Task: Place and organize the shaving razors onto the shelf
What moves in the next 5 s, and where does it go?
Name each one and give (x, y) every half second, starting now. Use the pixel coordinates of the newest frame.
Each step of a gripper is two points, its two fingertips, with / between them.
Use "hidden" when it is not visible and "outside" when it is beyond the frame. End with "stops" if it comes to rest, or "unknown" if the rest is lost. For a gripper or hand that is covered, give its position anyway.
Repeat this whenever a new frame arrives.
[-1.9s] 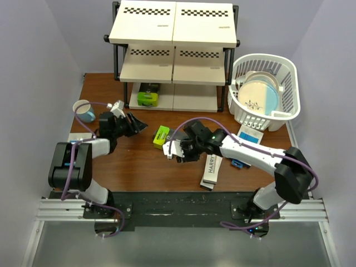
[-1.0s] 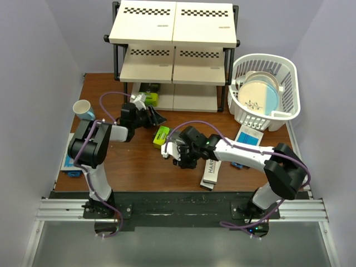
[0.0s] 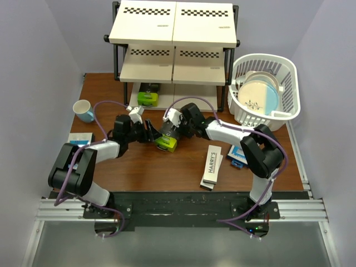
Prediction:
green and black razor box: (170, 133) (169, 132) (169, 132) (171, 131) (175, 128) (181, 123) (190, 114) (198, 107) (203, 104) (202, 102) (191, 98)
robot's left gripper: (154, 135)/(161, 135) (145, 151)/(152, 148) (154, 151)/(159, 149) (164, 148)/(165, 147) (167, 144)/(167, 144) (176, 138)/(176, 138) (187, 131)/(187, 131) (198, 123)/(198, 123) (200, 121)/(200, 121) (197, 119)/(197, 119) (188, 112)/(188, 112)
robot's right gripper: (183, 132)/(186, 125) (181, 135)/(192, 127) (180, 136)/(191, 134) (177, 135)/(187, 137) (178, 130)/(188, 139) (179, 126)/(184, 133) (190, 117)/(195, 123) (194, 110)/(204, 118) (199, 118)/(210, 128) (198, 120)/(210, 129) (195, 115)/(207, 121)

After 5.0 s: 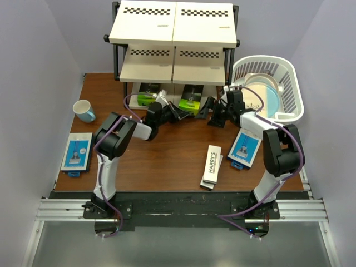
green and black razor box: (191, 98) (192, 93) (194, 92) stops
blue razor box: (77, 153) (77, 153) (77, 153) (77, 153) (77, 153) (77, 153) (77, 153) (88, 150) (112, 145) (138, 146) (142, 146)
robot's left gripper: (188, 113)/(188, 113) (193, 108)/(193, 108) (195, 108)/(195, 108) (195, 106)/(195, 106) (186, 116)/(191, 113) (160, 131)/(170, 132) (86, 131)/(104, 132) (83, 153)/(94, 153) (116, 145)/(122, 149) (137, 136)/(146, 139) (121, 148)/(129, 144)
robot's right gripper: (196, 117)/(207, 123) (193, 115)/(206, 118) (193, 118)/(206, 121) (193, 118)/(206, 121) (194, 119)/(206, 121) (208, 131)/(222, 124) (216, 145)/(228, 135) (199, 136)/(210, 126) (200, 138)/(210, 128) (200, 138)/(210, 127) (171, 146)/(182, 139)

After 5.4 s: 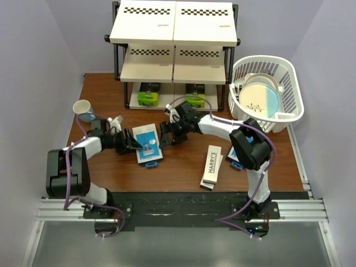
blue razor box: (147, 145) (148, 142) (149, 140) (149, 139) (148, 138) (148, 131) (148, 117) (148, 85) (148, 70) (146, 63) (144, 60)
robot's left gripper: (136, 150)/(142, 147) (134, 140)/(142, 136) (139, 164)/(145, 159) (146, 162)/(150, 158) (147, 160)/(150, 156) (148, 155)/(148, 155) (149, 143)/(149, 143) (146, 115)/(146, 115) (148, 88)/(148, 88) (146, 78)/(146, 78) (145, 75)/(145, 75)
robot's right gripper: (160, 147)/(171, 144) (155, 147)/(165, 145) (151, 148)/(162, 147) (152, 149)/(163, 148) (149, 151)/(159, 151) (154, 150)/(163, 149) (188, 143)/(196, 136) (192, 151)/(200, 143) (195, 153)/(203, 144) (198, 152)/(206, 144) (198, 152)/(206, 145)

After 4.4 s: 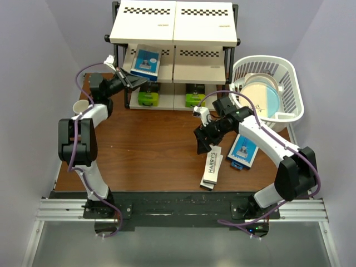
blue razor box: (245, 148) (245, 148) (245, 148) (245, 148) (245, 148) (245, 148) (245, 148) (244, 148) (236, 151) (207, 149) (184, 154)
white Harry's razor box: (212, 164) (212, 164) (212, 164) (212, 164) (212, 164) (212, 164) (212, 164) (212, 164) (208, 165) (196, 174) (193, 178)
white razor box with small print: (211, 171) (211, 171) (211, 171) (211, 171) (211, 171) (211, 171) (211, 171) (211, 171) (209, 172) (200, 176) (196, 178)
robot's left gripper: (147, 79)/(147, 79) (145, 75)/(145, 75) (146, 76)/(146, 76) (148, 78)/(148, 78) (148, 80)/(148, 75) (137, 111)/(140, 103) (146, 129)/(153, 124) (146, 125)/(153, 122) (139, 124)/(146, 122) (129, 122)/(137, 119) (113, 126)/(123, 121)
robot's right gripper: (198, 153)/(206, 144) (198, 152)/(206, 145) (197, 150)/(205, 143) (195, 147)/(204, 140) (195, 147)/(204, 140) (206, 143)/(218, 135) (242, 148)/(260, 144) (238, 151)/(255, 148) (218, 162)/(232, 156) (190, 164)/(200, 153) (170, 176)/(175, 162)

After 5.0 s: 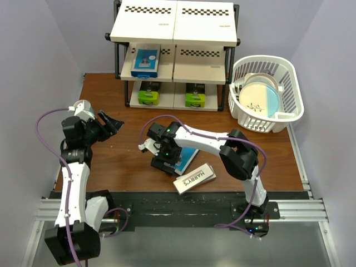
blue razor box: (182, 155) (166, 153) (165, 152) (172, 152) (168, 151) (167, 146) (166, 142) (166, 137) (171, 123) (181, 84) (193, 75)
robot's left gripper: (112, 128)/(122, 122) (105, 129)/(116, 123) (124, 157)/(133, 151) (141, 164)/(148, 160) (152, 171)/(157, 168) (159, 168)/(163, 165) (160, 161)/(161, 160) (161, 156)/(161, 156) (165, 140)/(165, 140) (174, 102)/(174, 102) (192, 89)/(192, 89)
robot's right gripper: (170, 176)/(175, 162) (148, 170)/(150, 158) (165, 163)/(169, 148) (184, 161)/(193, 149) (178, 158)/(187, 153) (171, 155)/(181, 152) (166, 155)/(176, 155) (168, 155)/(178, 154) (203, 135)/(213, 128) (213, 141)/(225, 134) (219, 138)/(232, 132)

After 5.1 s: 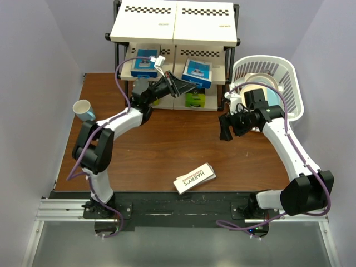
blue razor box: (197, 73) (199, 66) (201, 62) stops
white Harry's razor box: (193, 179) (193, 179) (193, 179) (193, 179) (193, 179) (193, 179) (193, 178) (191, 176) (170, 104) (184, 35) (203, 10)
robot's left gripper: (196, 84)/(196, 84) (198, 83)/(198, 83) (199, 78)/(199, 78) (195, 84)/(198, 82) (177, 113)/(183, 116) (150, 135)/(158, 140) (134, 128)/(143, 130) (132, 124)/(140, 126) (132, 120)/(140, 121) (133, 121)/(141, 122) (134, 126)/(142, 126)
robot's right gripper: (221, 138)/(233, 131) (224, 138)/(237, 132) (223, 139)/(236, 134) (222, 137)/(235, 133) (219, 147)/(229, 135) (207, 175)/(202, 156) (205, 183)/(196, 166) (201, 179)/(196, 169) (178, 118)/(182, 106) (187, 39)/(200, 33) (197, 20)/(212, 17)

